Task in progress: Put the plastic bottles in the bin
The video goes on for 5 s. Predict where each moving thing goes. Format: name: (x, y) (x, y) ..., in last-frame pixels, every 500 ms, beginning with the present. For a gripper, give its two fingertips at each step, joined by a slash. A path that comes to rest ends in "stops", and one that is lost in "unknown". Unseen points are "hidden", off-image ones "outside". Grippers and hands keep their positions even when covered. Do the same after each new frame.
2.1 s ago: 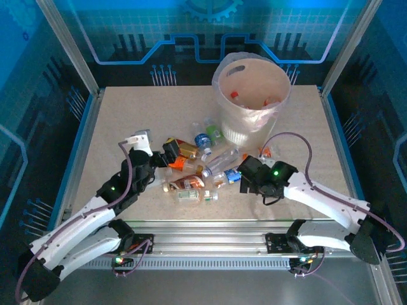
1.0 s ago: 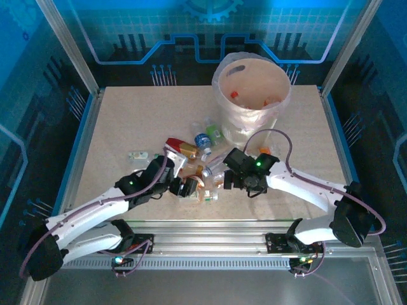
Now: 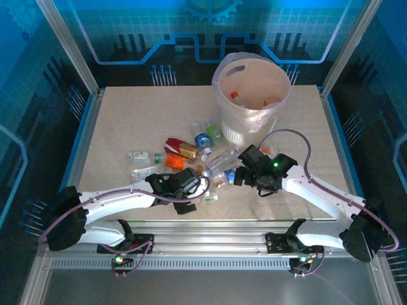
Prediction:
clear bottle with green and white label: (195, 196) (195, 196) (197, 195) (197, 195) (197, 195) (197, 195) (198, 195) (199, 195) (203, 189) (209, 176) (214, 161)
robot's left gripper: (184, 181)/(191, 204) (185, 182)/(191, 204) (187, 181)/(193, 203) (185, 185)/(190, 206) (185, 187)/(191, 208) (186, 190)/(191, 210) (186, 194)/(190, 211) (187, 195)/(190, 208) (188, 189)/(192, 202) (202, 169)/(208, 182) (210, 143)/(221, 155)
robot's right gripper: (241, 180)/(265, 184) (242, 180)/(266, 185) (242, 180)/(266, 185) (243, 181)/(267, 186) (243, 181)/(267, 186) (244, 183)/(268, 188) (244, 183)/(268, 188) (244, 183)/(268, 188) (243, 181)/(267, 185) (231, 161)/(252, 162) (226, 128)/(244, 127)

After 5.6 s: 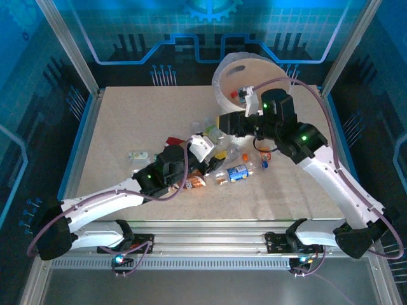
clear bottle with green and white label: (221, 144) (230, 120) (240, 97) (244, 88) (240, 93) hidden hidden hidden hidden hidden hidden
robot's left gripper: (212, 137)/(224, 151) (194, 128)/(217, 144) (168, 128)/(194, 135) (155, 132)/(181, 133) (151, 135)/(177, 136) (141, 139)/(167, 138) (122, 151)/(140, 135) (127, 163)/(137, 143) (132, 164)/(140, 144) (134, 156)/(142, 137) (136, 152)/(144, 134)
robot's right gripper: (219, 120)/(225, 118) (229, 72)/(239, 70) (239, 56)/(249, 55) (241, 76)/(249, 76) (231, 88)/(244, 90) (230, 79)/(251, 80) (241, 83)/(265, 84) (240, 108)/(265, 107) (245, 114)/(270, 114) (244, 116)/(269, 117) (245, 117)/(270, 118)

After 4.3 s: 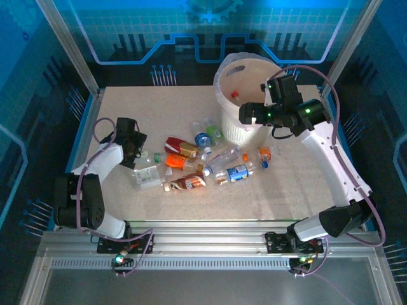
clear bottle with green neck band: (146, 156) (148, 151) (148, 151) (143, 142) (140, 125) (156, 90) (209, 61) (245, 67) (253, 77) (255, 85) hidden
robot's left gripper: (132, 160)/(140, 141) (135, 150)/(143, 132) (137, 154)/(145, 138) (134, 147)/(140, 135) (119, 123)/(126, 111) (133, 81)/(144, 71) (200, 45)/(213, 42) (242, 52)/(255, 53) (250, 67)/(261, 68) (253, 76)/(264, 78) (253, 76)/(266, 79)
robot's right gripper: (244, 115)/(270, 116) (245, 117)/(270, 118) (245, 118)/(270, 119) (247, 118)/(272, 119) (249, 119)/(274, 120) (258, 122)/(284, 124) (269, 127)/(296, 132) (279, 134)/(306, 141) (286, 138)/(313, 148) (287, 142)/(314, 153) (293, 149)/(318, 162)

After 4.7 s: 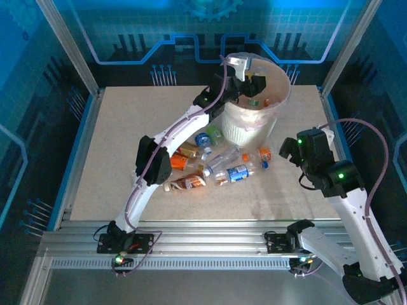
square clear bottle with white label: (151, 176) (151, 176) (151, 176) (151, 176) (151, 176) (151, 176) (151, 176) (151, 174) (150, 169) (149, 161) (149, 159)
blue-label Pepsi bottle: (237, 173) (237, 173) (237, 173) (237, 173) (237, 173) (237, 173) (237, 174) (238, 175) (239, 178) (241, 181) (243, 184)
robot's left gripper: (254, 77)/(264, 78) (251, 74)/(270, 78) (250, 64)/(269, 69) (218, 53)/(241, 58) (155, 122)/(176, 113) (137, 176)/(149, 155) (141, 188)/(148, 166) (144, 186)/(148, 164) (143, 180)/(146, 158) (142, 173)/(145, 151) (143, 170)/(145, 149)
robot's right gripper: (290, 145)/(316, 157) (291, 152)/(315, 165) (284, 154)/(307, 167) (280, 158)/(304, 170) (277, 158)/(300, 169) (274, 157)/(296, 168) (272, 158)/(295, 168) (269, 161)/(292, 171) (268, 163)/(290, 173) stops

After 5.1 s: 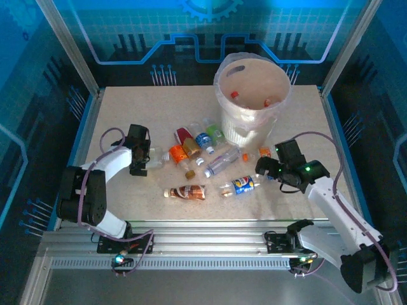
square clear bottle with white label: (149, 158) (149, 159) (149, 159) (149, 158) (149, 154) (151, 138) (184, 106) (224, 70) (242, 68) (247, 81) (251, 87)
robot's left gripper: (143, 170)/(145, 149) (140, 171)/(143, 149) (138, 168)/(142, 148) (139, 169)/(143, 150) (138, 165)/(142, 148) (133, 145)/(139, 127) (171, 96)/(184, 83) (214, 59)/(232, 56) (231, 58)/(250, 61) (237, 68)/(255, 73) (239, 67)/(260, 74)
robot's right gripper: (261, 167)/(284, 175) (247, 187)/(271, 190) (246, 188)/(270, 192) (243, 190)/(267, 194) (238, 193)/(262, 197) (237, 194)/(260, 197) (236, 193)/(260, 196) stops

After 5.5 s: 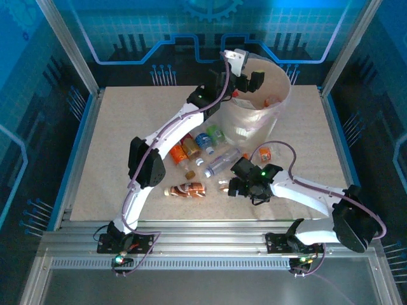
brown coffee bottle: (186, 190) (186, 190) (186, 190) (186, 191) (186, 190) (186, 190) (186, 190) (185, 193) (181, 189) (174, 175) (169, 166)
robot's left gripper: (239, 64)/(260, 72) (209, 46)/(236, 51) (163, 116)/(186, 107) (156, 163)/(173, 146) (160, 183)/(174, 164) (168, 200)/(180, 180) (176, 201)/(187, 181) (181, 203)/(190, 186) (181, 203)/(187, 190) (171, 182)/(178, 172) (162, 152)/(172, 144)

